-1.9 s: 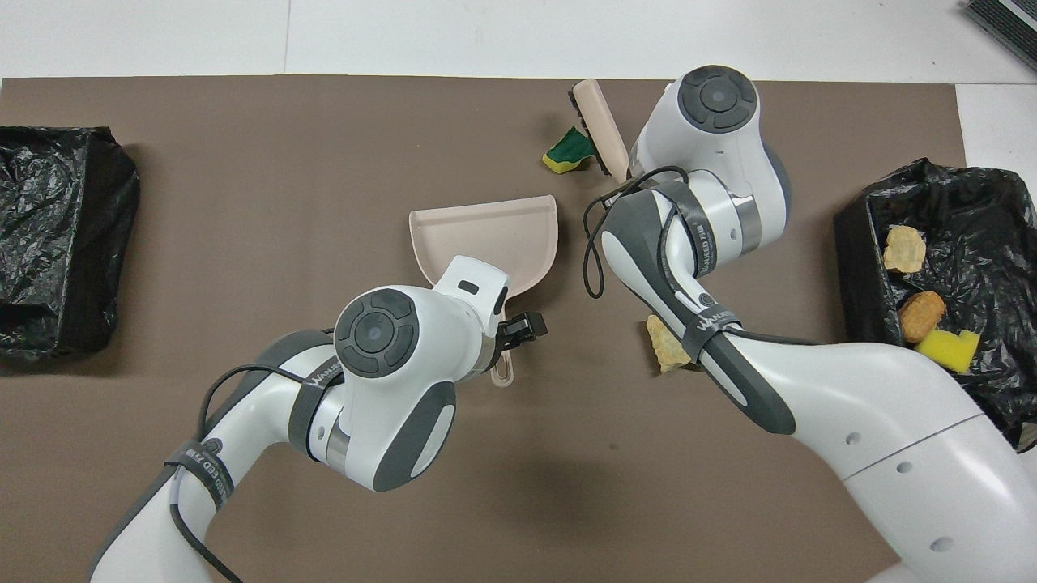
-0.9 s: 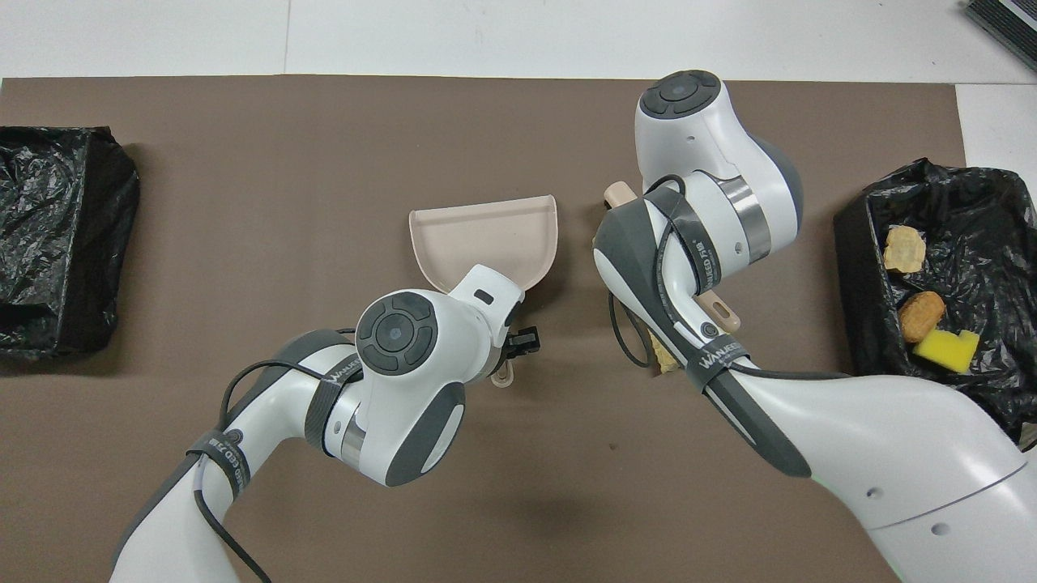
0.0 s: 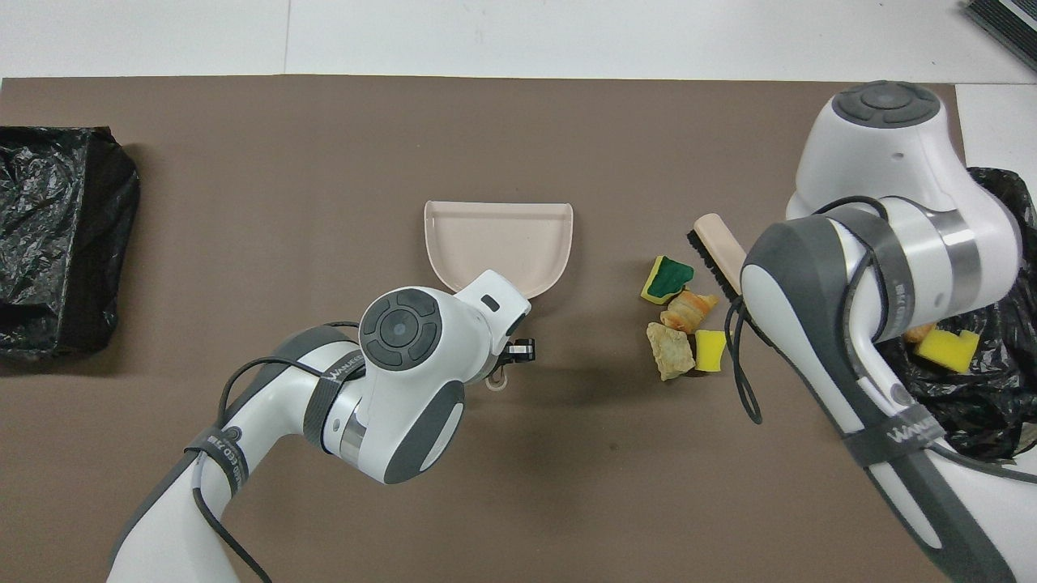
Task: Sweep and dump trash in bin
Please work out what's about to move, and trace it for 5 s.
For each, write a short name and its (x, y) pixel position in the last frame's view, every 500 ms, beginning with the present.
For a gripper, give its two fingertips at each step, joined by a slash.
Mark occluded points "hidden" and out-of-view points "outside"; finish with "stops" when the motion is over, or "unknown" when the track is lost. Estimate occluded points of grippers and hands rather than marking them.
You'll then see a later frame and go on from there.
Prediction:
beige dustpan: (499, 269) (515, 277) (512, 302) (506, 329) (498, 336) (493, 338) (493, 337) (494, 330) (491, 322) (484, 313) (484, 313)
beige hand brush: (755, 300) (779, 354) (757, 375) (710, 371) (673, 348) (635, 358) (574, 368) (612, 361) (681, 322) (681, 299) (613, 321)
green and yellow sponge: (666, 279) (666, 279) (666, 279) (655, 274) (629, 251) (615, 243) (607, 243) (606, 243) (606, 243) (599, 246) (545, 270)
yellow sponge piece: (711, 350) (711, 350) (711, 350) (685, 345) (649, 324) (611, 331) (537, 347) (557, 322) (589, 322) (591, 322) hidden
golden croissant piece: (689, 309) (689, 309) (689, 309) (670, 309) (636, 290) (595, 297) (526, 311) (517, 305) (511, 295) (498, 284) (480, 288)
pale bread chunk: (669, 350) (669, 350) (669, 350) (654, 350) (615, 341) (578, 343) (517, 365) (516, 363) (520, 350) (518, 332) (511, 336)
robot's left gripper: (507, 351)/(487, 352) (469, 355)/(451, 344) (434, 366)/(422, 349) (419, 380)/(410, 361) (410, 383)/(402, 364) (404, 387)/(396, 368) (406, 386)/(398, 368) stops
robot's right gripper: (794, 335)/(777, 343) (810, 385)/(793, 390) (772, 417)/(754, 417) (716, 410)/(699, 409) (678, 385)/(661, 384) (639, 397)/(623, 396) (582, 410)/(567, 412) (616, 406)/(600, 409) (704, 362)/(687, 366) (703, 332)/(687, 337) (625, 353)/(611, 360)

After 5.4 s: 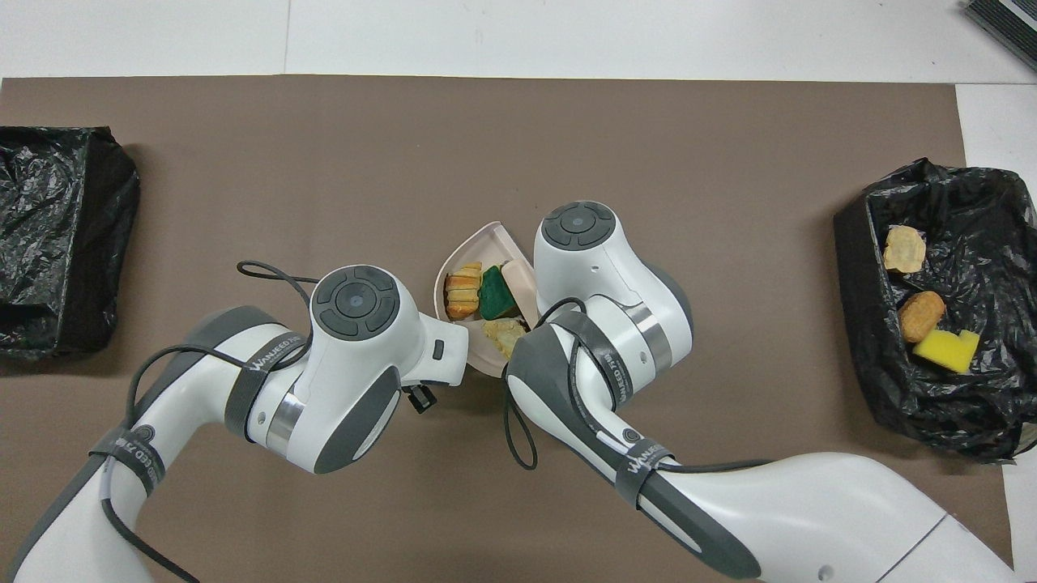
beige dustpan: (483, 313) (486, 317) (485, 320) (480, 309) (417, 276) (259, 241) (144, 256) (31, 271) (0, 272) (0, 262) (0, 259)
beige hand brush: (553, 340) (562, 335) (584, 336) (659, 340) (650, 384) (567, 441) hidden hidden (496, 512) stops
green and yellow sponge: (497, 291) (504, 293) (506, 293) (504, 280) (444, 248) (286, 212) (161, 230) (40, 248) (19, 269) (3, 253) hidden
yellow sponge piece: hidden hidden (556, 364) (553, 355) (495, 330) (346, 296) (225, 314) (105, 332) (45, 327) (31, 311) (12, 301)
golden croissant piece: (463, 291) (472, 297) (472, 298) (471, 281) (411, 250) (253, 213) (129, 227) (8, 240) hidden hidden hidden
pale bread chunk: (506, 338) (508, 348) (505, 352) (500, 340) (438, 313) (285, 280) (157, 295) (31, 311) (0, 321) hidden hidden
robot's left gripper: (410, 381)/(399, 365) (407, 380)/(397, 363) (398, 374)/(390, 357) (404, 359)/(397, 340) (326, 323)/(321, 303) (146, 295)/(140, 274) outside outside outside outside outside
robot's right gripper: (580, 376)/(566, 384) (589, 372)/(574, 380) (610, 385)/(595, 394) (696, 375)/(679, 380) (671, 428)/(653, 429) (579, 497)/(560, 498) (516, 537)/(498, 539) (516, 551)/(499, 551) (511, 564)/(488, 566) (547, 482)/(484, 477) (624, 363)/(562, 359)

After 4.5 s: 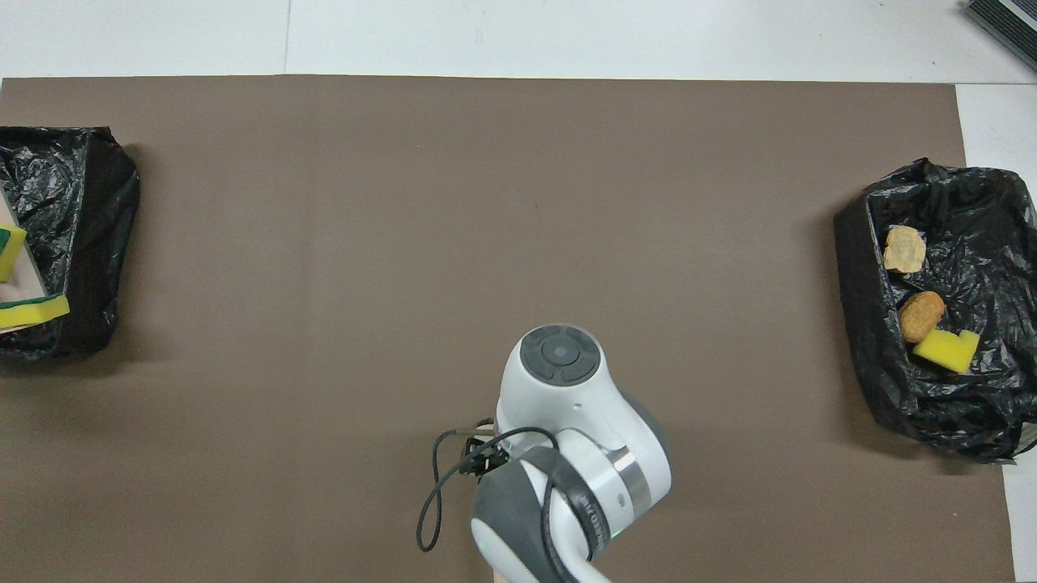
beige dustpan: (0, 262) (0, 259) hidden hidden hidden hidden (160, 190) (345, 191) (415, 197) (458, 224) (491, 247)
green and yellow sponge: (3, 253) hidden hidden (14, 290) (23, 291) (24, 291) (24, 291) hidden (24, 291) stops
yellow sponge piece: (31, 311) (12, 301) (30, 281) (43, 266) (44, 261) (44, 261) (44, 261) hidden (44, 261) stops
robot's left gripper: outside outside outside outside outside outside (45, 238)/(40, 216) (286, 272)/(270, 257) (400, 283)/(380, 281) (459, 303)/(439, 304) (498, 334)/(479, 334)
robot's right gripper: (547, 482)/(484, 477) (625, 362)/(563, 358) (758, 286)/(697, 299) (886, 253)/(817, 271) (961, 248)/(881, 263) (1013, 265)/(924, 277) (1027, 286)/(935, 293) (1018, 291)/(929, 296) stops

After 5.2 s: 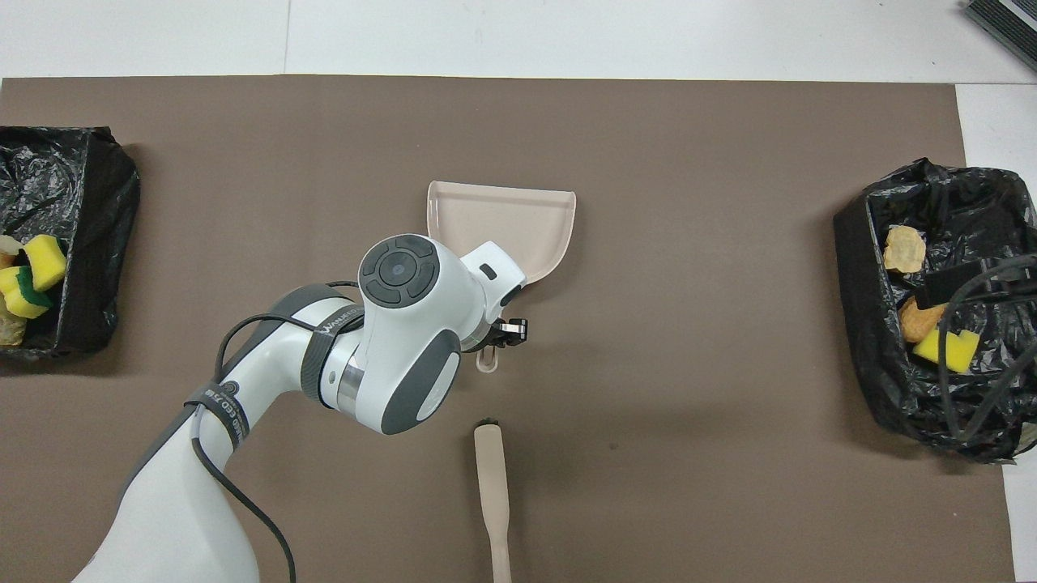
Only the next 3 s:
robot's left gripper: (499, 336)/(480, 336) (489, 326)/(437, 328) (376, 265)/(316, 282) (233, 242)/(159, 262) (121, 247)/(33, 255) (63, 257)/outside (63, 276)/outside

